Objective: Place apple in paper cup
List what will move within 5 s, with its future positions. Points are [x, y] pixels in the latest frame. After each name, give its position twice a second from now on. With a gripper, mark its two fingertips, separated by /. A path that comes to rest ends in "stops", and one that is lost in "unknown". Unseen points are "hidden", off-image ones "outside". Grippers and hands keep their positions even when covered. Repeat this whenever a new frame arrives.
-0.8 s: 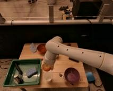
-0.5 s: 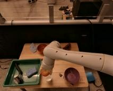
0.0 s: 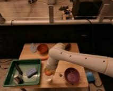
red-yellow apple: [49, 72] [48, 73] [48, 73] [48, 74] [48, 75] [48, 76] stops
robot gripper: [44, 72]/[53, 74] [43, 72]/[53, 75] [43, 73]/[53, 75] [42, 73]/[53, 75] [41, 72]/[54, 75] stops

